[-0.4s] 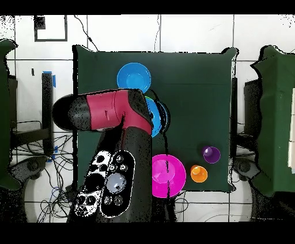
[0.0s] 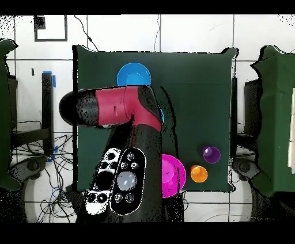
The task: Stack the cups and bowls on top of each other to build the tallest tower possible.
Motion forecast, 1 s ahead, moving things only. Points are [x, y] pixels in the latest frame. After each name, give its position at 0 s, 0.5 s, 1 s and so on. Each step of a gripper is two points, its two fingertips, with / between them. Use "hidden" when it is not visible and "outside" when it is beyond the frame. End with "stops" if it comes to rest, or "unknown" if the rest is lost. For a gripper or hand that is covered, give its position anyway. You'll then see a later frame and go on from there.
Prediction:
gripper: [128, 105]/[137, 110] [134, 104]/[143, 109] [131, 105]/[140, 111]

